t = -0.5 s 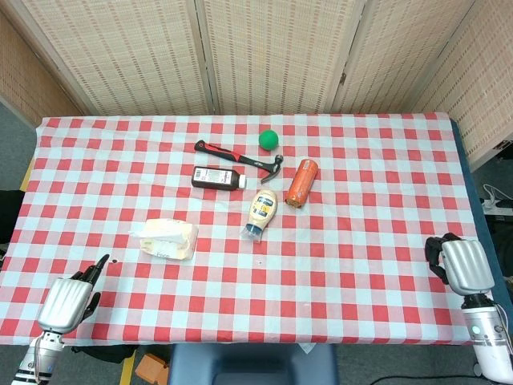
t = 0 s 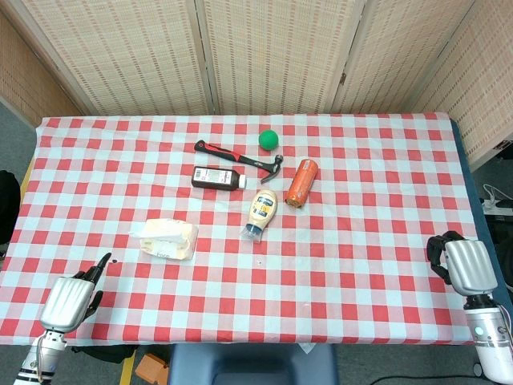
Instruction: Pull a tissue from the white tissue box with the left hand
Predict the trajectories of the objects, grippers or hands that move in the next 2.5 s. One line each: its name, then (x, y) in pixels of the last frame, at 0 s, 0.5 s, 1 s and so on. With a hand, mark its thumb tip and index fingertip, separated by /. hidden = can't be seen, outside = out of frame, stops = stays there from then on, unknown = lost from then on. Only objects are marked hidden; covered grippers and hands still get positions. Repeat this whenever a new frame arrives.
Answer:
white tissue: (159, 234) (159, 234) (161, 231) (157, 229) (120, 232) (81, 241)
left robot hand: (101, 291)/(110, 253) (138, 266)/(151, 237) (151, 245)/(162, 217) (149, 234)/(151, 224) (109, 231)/(110, 223) (64, 242)/(65, 233)

